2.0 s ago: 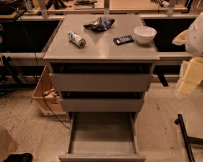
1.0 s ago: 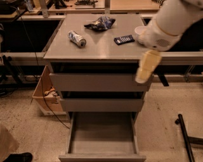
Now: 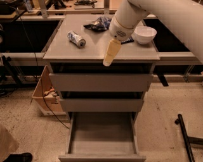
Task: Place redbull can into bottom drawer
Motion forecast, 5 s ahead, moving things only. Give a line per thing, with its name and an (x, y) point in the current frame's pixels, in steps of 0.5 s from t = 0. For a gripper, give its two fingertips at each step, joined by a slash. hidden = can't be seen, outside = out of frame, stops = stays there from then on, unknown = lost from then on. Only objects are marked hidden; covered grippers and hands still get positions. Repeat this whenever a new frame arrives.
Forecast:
silver Red Bull can: (76, 39) (76, 39) (76, 39) (76, 39) (76, 39) (76, 39) (76, 39) (75, 39) (73, 38) (74, 37) (76, 43)
robot gripper with yellow fingers: (106, 64)/(112, 29) (103, 61)/(109, 28) (95, 56)/(101, 26) (87, 52)/(94, 25) (80, 49)/(88, 25) (73, 47)/(81, 28) (69, 46)/(77, 30) (71, 44)/(76, 32) (72, 42)/(75, 34) (74, 41)/(77, 33) (77, 48)/(80, 40)

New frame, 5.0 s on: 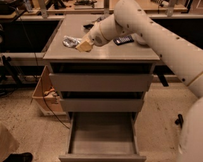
silver Red Bull can: (76, 43) (79, 51) (83, 59) (90, 75) (100, 91) (106, 102) (108, 109) (111, 115) (111, 121) (112, 126) (110, 129)
robot gripper with yellow fingers: (77, 48)/(80, 40) (81, 57)/(84, 47) (85, 64)/(87, 55) (93, 79)/(94, 69) (103, 95)/(103, 85) (109, 106)/(109, 97) (111, 113)/(111, 103) (114, 119)/(113, 110) (114, 125)/(114, 116) (114, 130)/(114, 122) (113, 133)/(113, 125)

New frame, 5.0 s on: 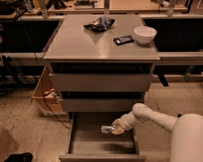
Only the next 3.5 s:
silver Red Bull can: (110, 129) (109, 131) (109, 134) (108, 135) (107, 137) (106, 139) (106, 141) (106, 141)
robot gripper with yellow fingers: (113, 133)/(113, 125) (111, 135)/(111, 127) (111, 137)/(112, 129) (109, 139)/(111, 131) (109, 140)/(110, 132) (110, 142)/(111, 132) (114, 146)/(116, 126) (121, 146)/(122, 124)

